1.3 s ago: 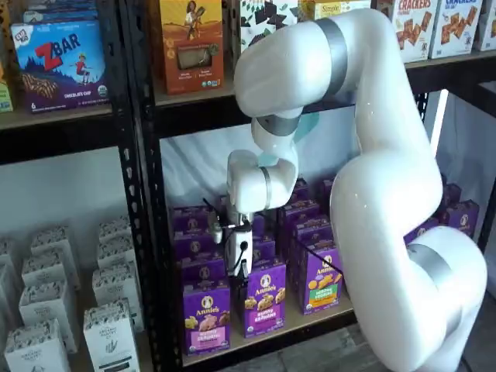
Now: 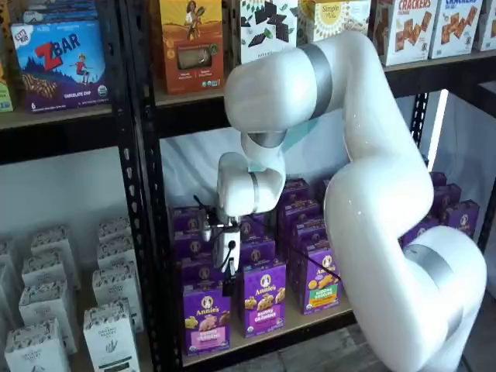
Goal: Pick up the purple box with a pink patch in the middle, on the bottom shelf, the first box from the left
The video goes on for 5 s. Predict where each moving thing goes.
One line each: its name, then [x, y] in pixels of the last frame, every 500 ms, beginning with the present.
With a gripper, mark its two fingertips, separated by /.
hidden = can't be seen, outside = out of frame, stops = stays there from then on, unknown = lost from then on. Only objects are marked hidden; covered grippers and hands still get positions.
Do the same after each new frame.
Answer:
robot gripper: [228, 295]/[223, 281] [223, 302]/[219, 288] [219, 310]/[215, 295] [218, 314]/[214, 299] [217, 316]/[214, 300] [219, 316]/[215, 302] [219, 315]/[216, 305] [219, 315]/[216, 307] [218, 315]/[215, 307] [218, 315]/[215, 306] [222, 314]/[219, 305]

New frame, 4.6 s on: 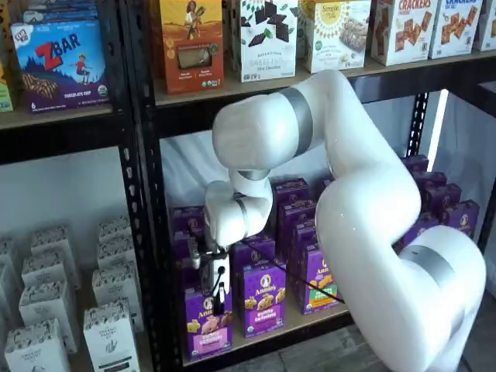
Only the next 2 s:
purple Annie's box with pink patch: [208, 322] [212, 322] [226, 322] [244, 314] [261, 306]
robot gripper: [219, 315]/[215, 306] [223, 314]/[220, 305] [236, 312]/[233, 304] [255, 303]/[251, 295] [272, 293]/[268, 285]

